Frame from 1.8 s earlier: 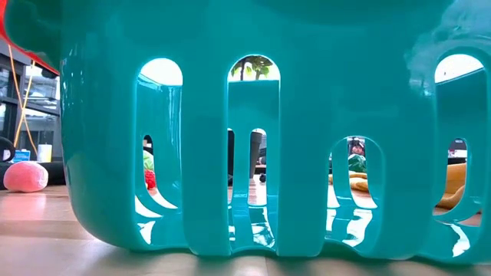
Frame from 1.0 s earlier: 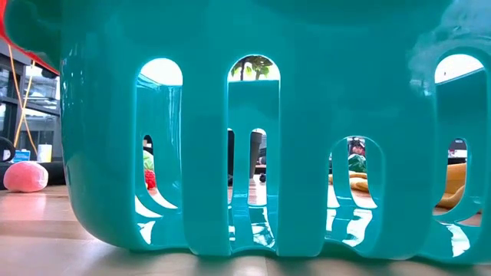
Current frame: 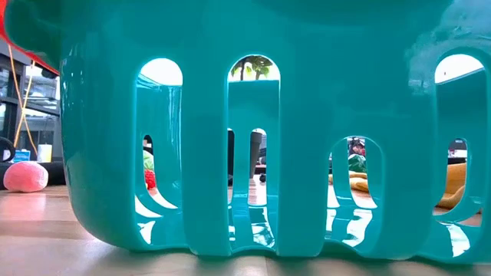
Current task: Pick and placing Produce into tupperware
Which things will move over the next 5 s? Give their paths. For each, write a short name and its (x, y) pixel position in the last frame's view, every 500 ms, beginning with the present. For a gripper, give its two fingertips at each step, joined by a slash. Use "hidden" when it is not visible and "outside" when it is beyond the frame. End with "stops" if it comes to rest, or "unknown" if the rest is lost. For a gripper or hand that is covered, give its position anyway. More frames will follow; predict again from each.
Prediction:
teal plastic basket: (282, 123) (282, 123) (282, 123) (282, 123) (282, 123) (282, 123) (282, 123) (282, 123) (277, 120) (269, 117) (264, 124)
red plush strawberry: hidden hidden hidden hidden hidden hidden hidden (272, 117) (271, 127) (269, 146) (276, 132)
black robot gripper: outside outside outside outside outside outside outside (273, 107)/(287, 110) (271, 117)/(286, 120) (268, 134)/(284, 136) (272, 120)/(289, 123)

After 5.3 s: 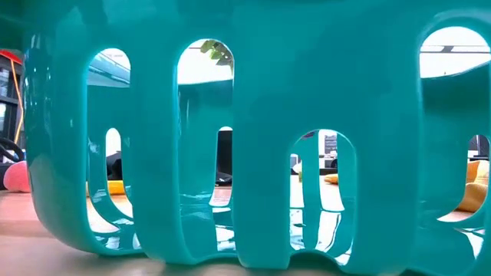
red plush strawberry: (281, 124) (275, 199) (239, 202) (251, 194) (255, 193) (259, 192) stops

